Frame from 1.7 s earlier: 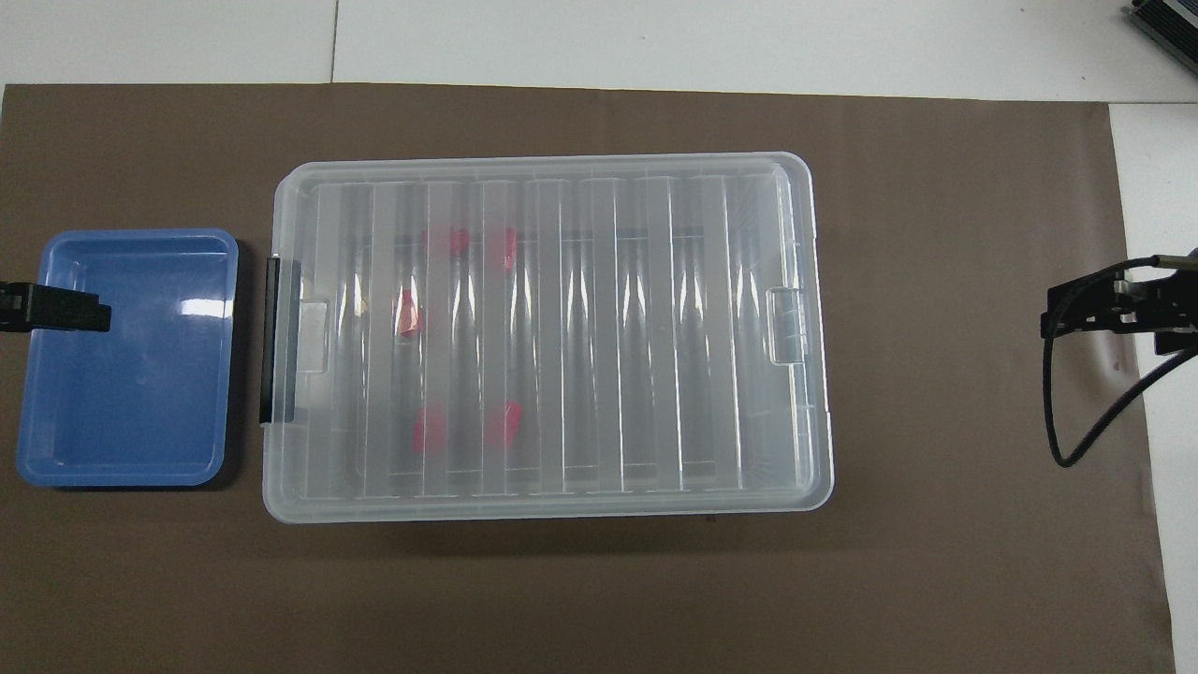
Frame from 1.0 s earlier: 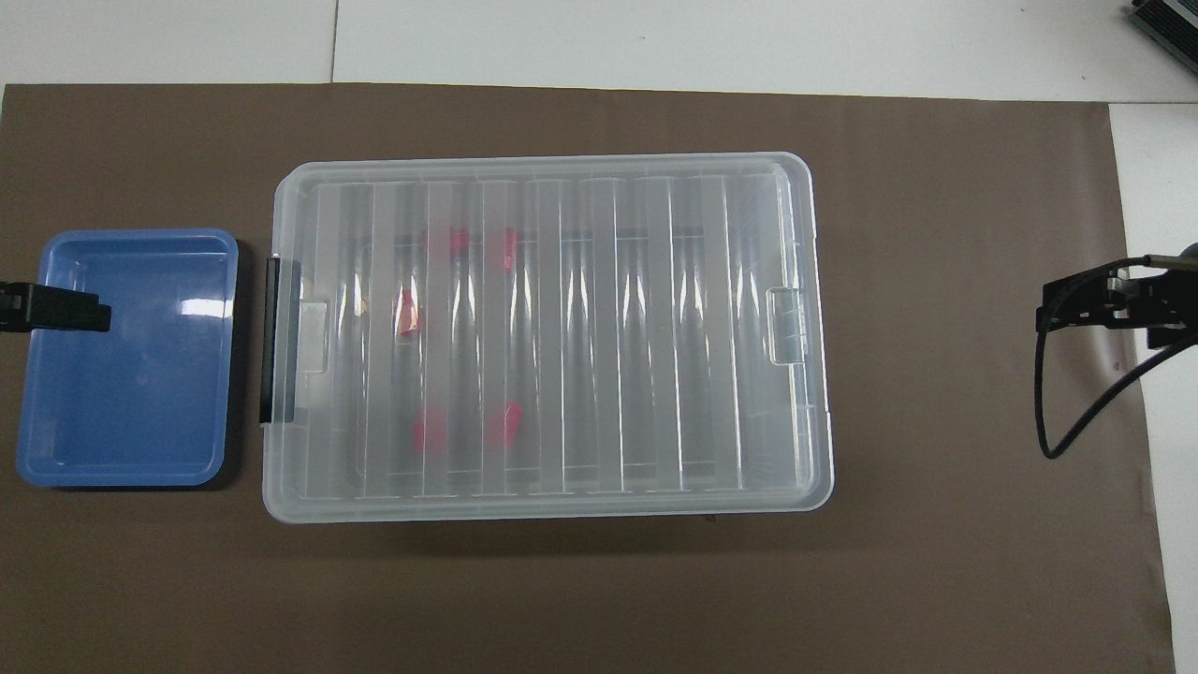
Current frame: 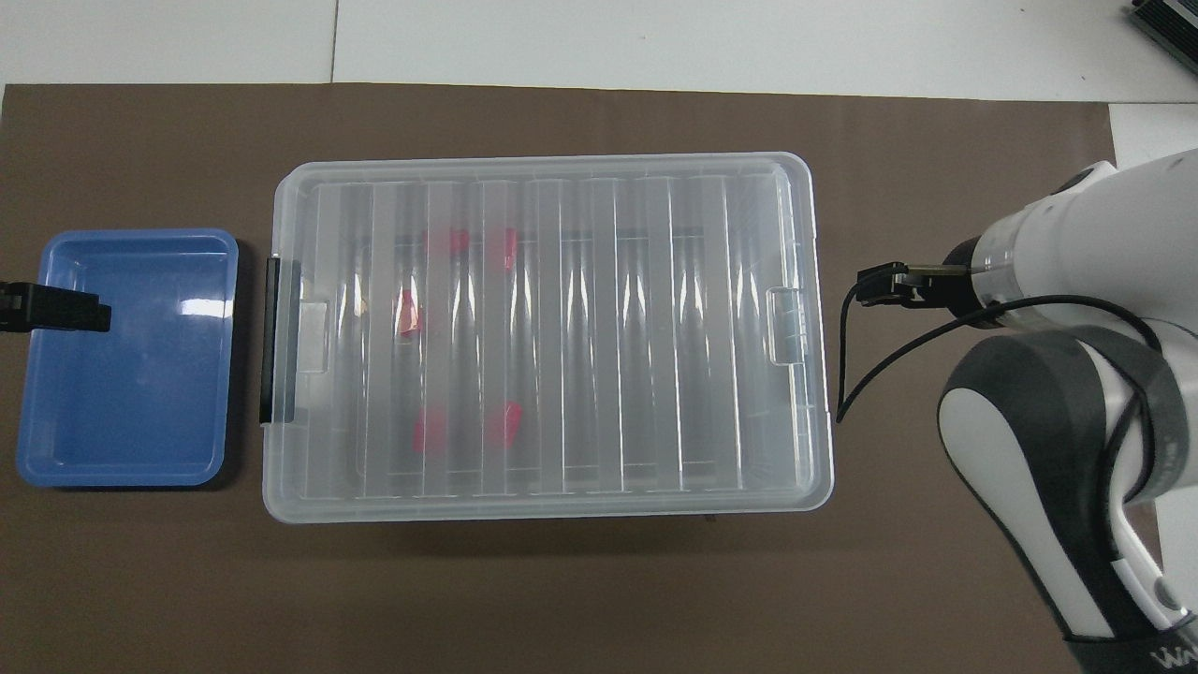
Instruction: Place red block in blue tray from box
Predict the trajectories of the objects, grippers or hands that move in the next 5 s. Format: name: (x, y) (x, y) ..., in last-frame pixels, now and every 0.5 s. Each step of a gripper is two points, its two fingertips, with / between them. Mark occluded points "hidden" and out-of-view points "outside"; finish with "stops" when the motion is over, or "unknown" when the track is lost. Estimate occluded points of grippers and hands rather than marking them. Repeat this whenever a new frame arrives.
clear plastic lid: (548, 337) (548, 337) (548, 337) (550, 337) (589, 337) (665, 336) (727, 335) (767, 335) (782, 335) stops
robot's left gripper: (95, 315)/outside (95, 315)/outside (95, 315)/outside (95, 315)/outside (95, 315)/outside (96, 315)/outside (103, 315)/outside (232, 281)/(134, 316) (357, 294)/(273, 324) (418, 275)/(344, 300) (419, 272)/(351, 295)
robot's right gripper: (964, 305)/(877, 297) (883, 304)/(803, 296) (861, 306)/(784, 298) (877, 310)/(802, 302) (914, 316)/(838, 304) (979, 314)/(902, 308) (1049, 319)/(973, 311) (1091, 326)/(1014, 314) (1105, 328)/(1027, 317) (1092, 310)/(1012, 303) (1096, 308)/(1004, 298)

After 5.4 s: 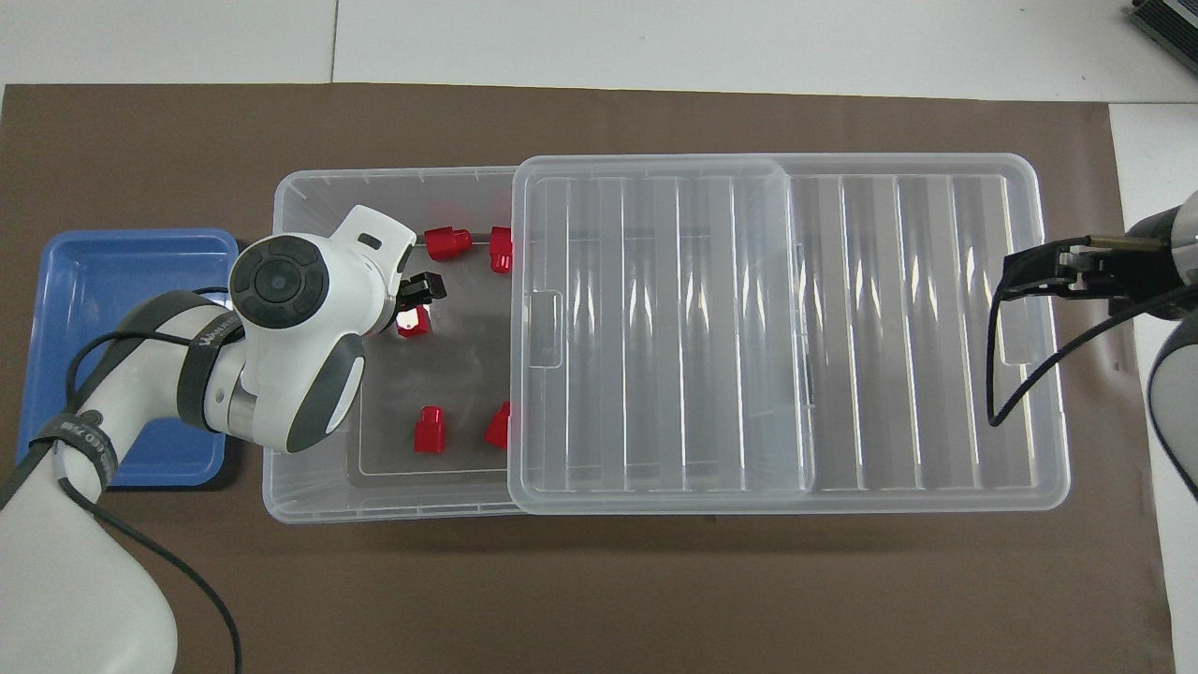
red block: (412, 315) (412, 315) (412, 315) (412, 315) (413, 315) (406, 306) (378, 288) (312, 285) (149, 278) (38, 281) (74, 297)
robot's left gripper: (423, 299)/(358, 319) (434, 306)/(371, 325) (439, 307)/(376, 326) (438, 308)/(379, 325) (425, 312)/(395, 321) (420, 311)/(397, 318) (390, 280)/(364, 288) (341, 279)/(310, 286) (181, 269)/(148, 274) (37, 290)/(3, 291) (78, 303)/(47, 302)
robot's right gripper: (1110, 302)/(1006, 288) (1133, 313)/(1026, 294) (1155, 321)/(1046, 300) (1166, 321)/(1058, 298) (1172, 326)/(1063, 303) (1167, 331)/(1059, 308) (1161, 332)/(1054, 309) (1157, 333)/(1050, 311) (1160, 337)/(1053, 314) stops

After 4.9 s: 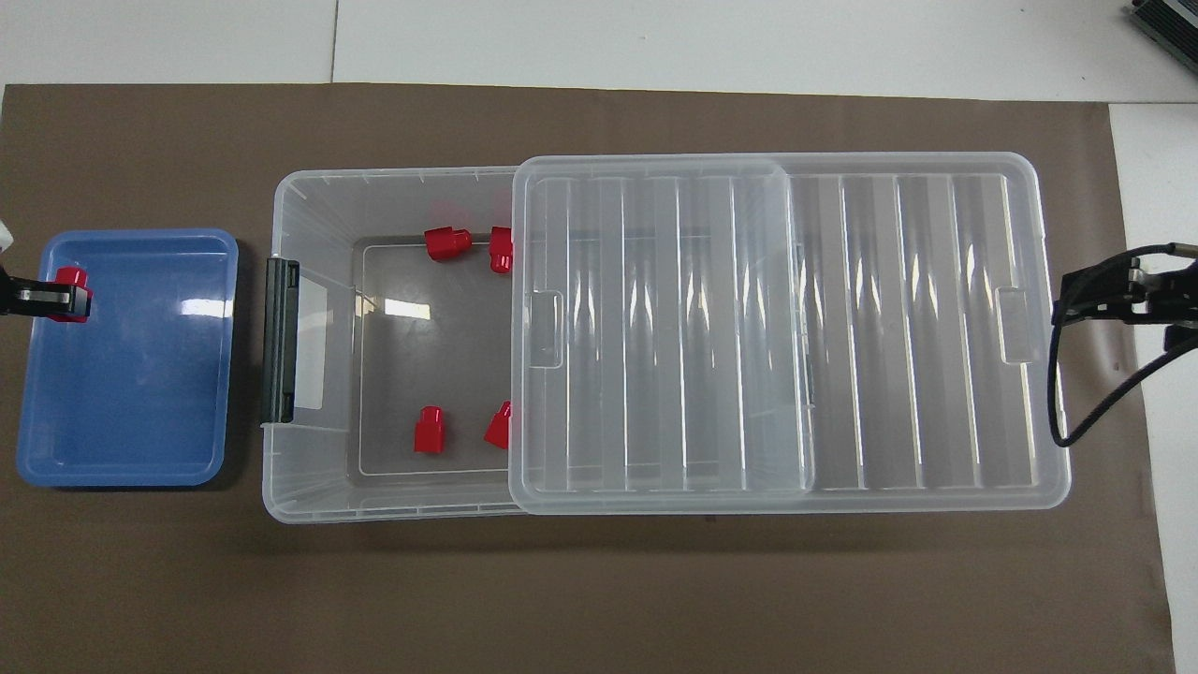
clear plastic lid: (784, 335) (784, 335) (784, 335) (784, 335) (784, 335) (784, 335) (784, 335) (784, 335) (784, 335) (753, 335) (692, 335)
red block: (71, 296) (93, 307) (134, 310) (159, 310) (172, 312) (182, 311) stops
robot's left gripper: (72, 303)/(40, 302) (104, 318)/(75, 317) (149, 318)/(123, 319) (164, 313)/(138, 314) (183, 315)/(158, 317) (190, 314)/(166, 317) (193, 313)/(168, 315) (193, 313)/(168, 315) (209, 317)/(157, 320) (215, 317)/(148, 322) (189, 301)/(118, 305)
robot's right gripper: (1167, 339)/(1060, 315) (1166, 339)/(1060, 315) (1166, 339)/(1059, 315) (1166, 339)/(1059, 315) (1166, 339)/(1059, 315) (1174, 330)/(1089, 310) (1108, 304)/(1104, 303) (1080, 285)/(1079, 284) (1061, 277)/(1060, 277) (1022, 279)/(1021, 279) (966, 292)/(965, 292)

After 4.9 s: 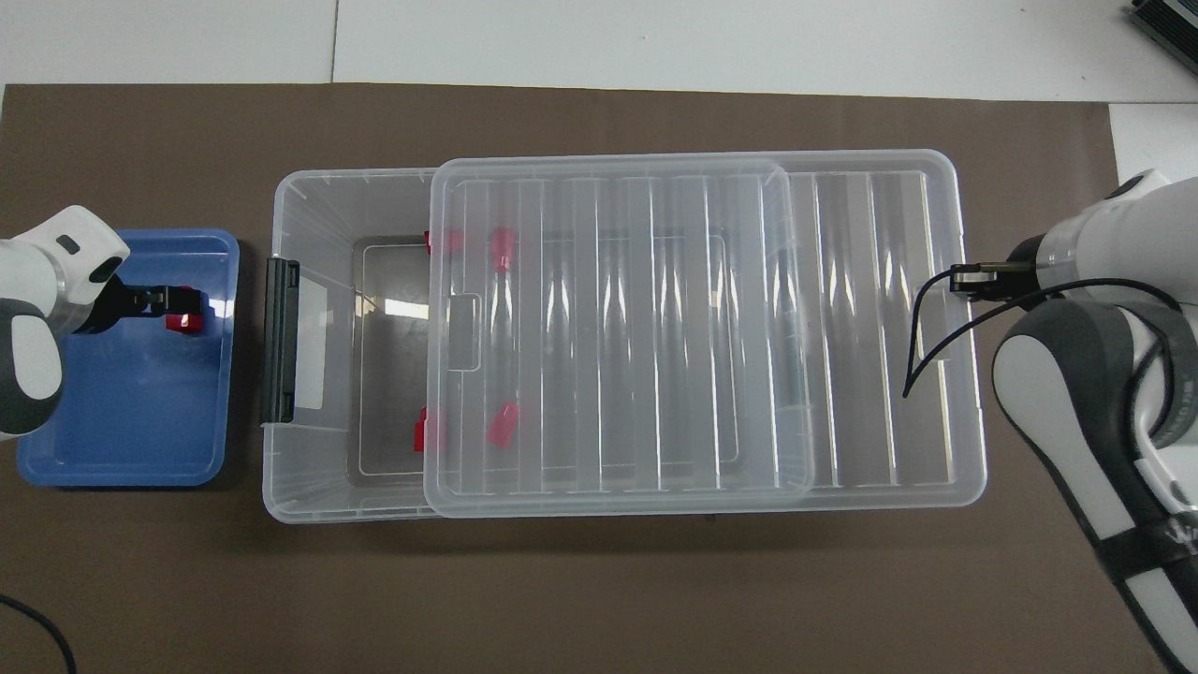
clear plastic lid: (700, 335) (646, 335) (605, 337) (575, 337) (552, 337) stops
robot's left gripper: (195, 304)/(124, 308) (156, 282)/(78, 285) (171, 272)/(90, 270) (125, 286)/(35, 285) (115, 334)/(20, 329) (146, 338)/(51, 328) stops
robot's right gripper: (975, 290)/(974, 290) (921, 303)/(921, 303) (870, 315)/(870, 315) (844, 321)/(843, 321) (830, 324)/(829, 324) (828, 324)/(828, 324) (926, 298)/(904, 294) (1094, 293)/(1005, 268) (1182, 301)/(1075, 274) (1173, 328)/(1065, 307) (1178, 323)/(1070, 301)

